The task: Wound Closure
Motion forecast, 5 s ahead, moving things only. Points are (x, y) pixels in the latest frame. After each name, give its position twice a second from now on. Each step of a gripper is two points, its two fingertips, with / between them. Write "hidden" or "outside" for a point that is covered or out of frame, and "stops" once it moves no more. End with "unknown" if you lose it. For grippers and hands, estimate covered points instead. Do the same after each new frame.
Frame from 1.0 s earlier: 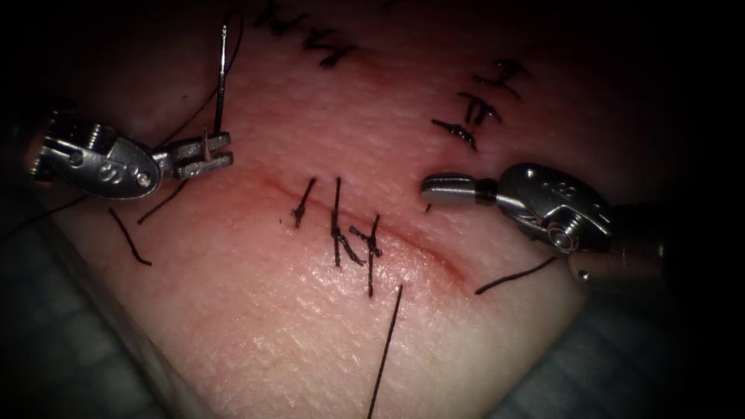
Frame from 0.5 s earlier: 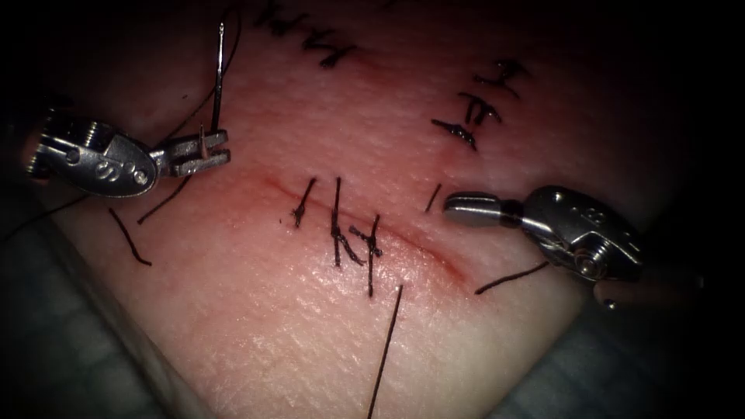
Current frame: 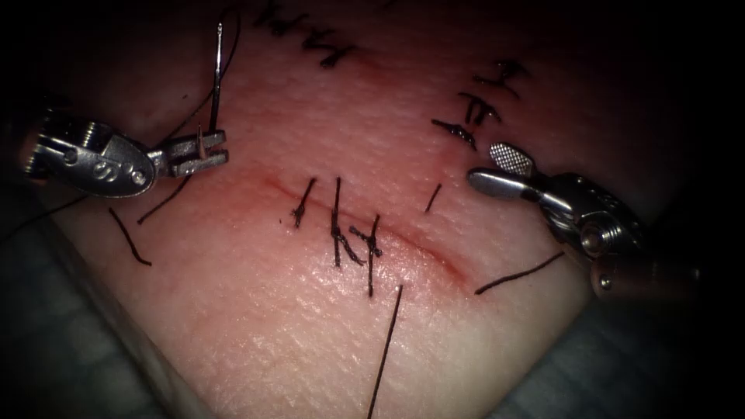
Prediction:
long black suture thread: (397, 303) (397, 303) (397, 303) (397, 303) (399, 294) (402, 284) (404, 277) (404, 277) (406, 271) stops
right gripper: (468, 177)/(491, 148) (434, 187)/(458, 157) (424, 207)/(446, 178) (414, 205)/(421, 197) (423, 181)/(426, 176) (436, 151)/(439, 146) (445, 131)/(449, 126) (440, 128)/(444, 123) (449, 108)/(467, 80) (472, 142)/(491, 100) (497, 191)/(513, 138)

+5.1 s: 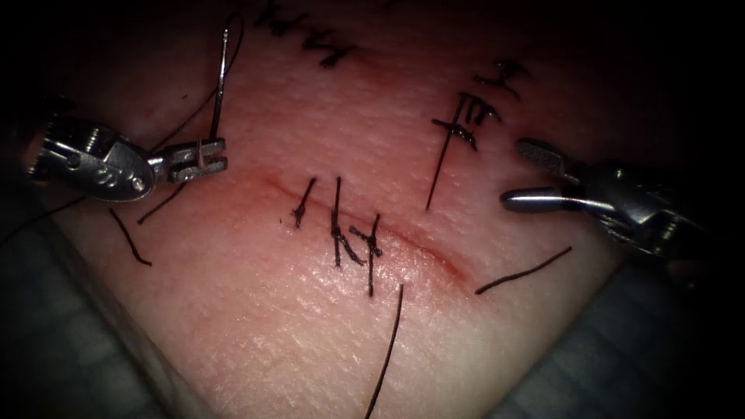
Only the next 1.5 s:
left gripper: (223, 144)/(226, 164) (229, 156)/(231, 175) (230, 168)/(230, 184) (227, 169)/(225, 182)
right gripper: (502, 200)/(518, 145) (451, 212)/(468, 151) stops

